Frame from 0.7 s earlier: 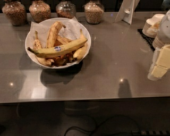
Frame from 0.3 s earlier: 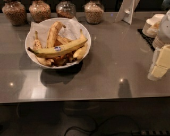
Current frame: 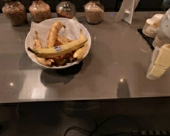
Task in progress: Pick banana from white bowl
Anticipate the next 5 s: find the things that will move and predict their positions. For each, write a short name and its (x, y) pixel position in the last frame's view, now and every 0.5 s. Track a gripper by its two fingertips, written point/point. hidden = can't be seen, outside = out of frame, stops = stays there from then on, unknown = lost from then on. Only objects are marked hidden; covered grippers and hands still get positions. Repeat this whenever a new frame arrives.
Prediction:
robot gripper with cream fingers: (150, 77)/(147, 31) (133, 71)/(130, 23) (116, 66)/(113, 18) (99, 62)/(97, 14) (83, 59)/(81, 11) (74, 61)/(71, 13) (66, 58)/(63, 24) (62, 56)/(59, 34) (63, 61)/(59, 37) (63, 60)/(59, 40) (63, 57)/(61, 43)

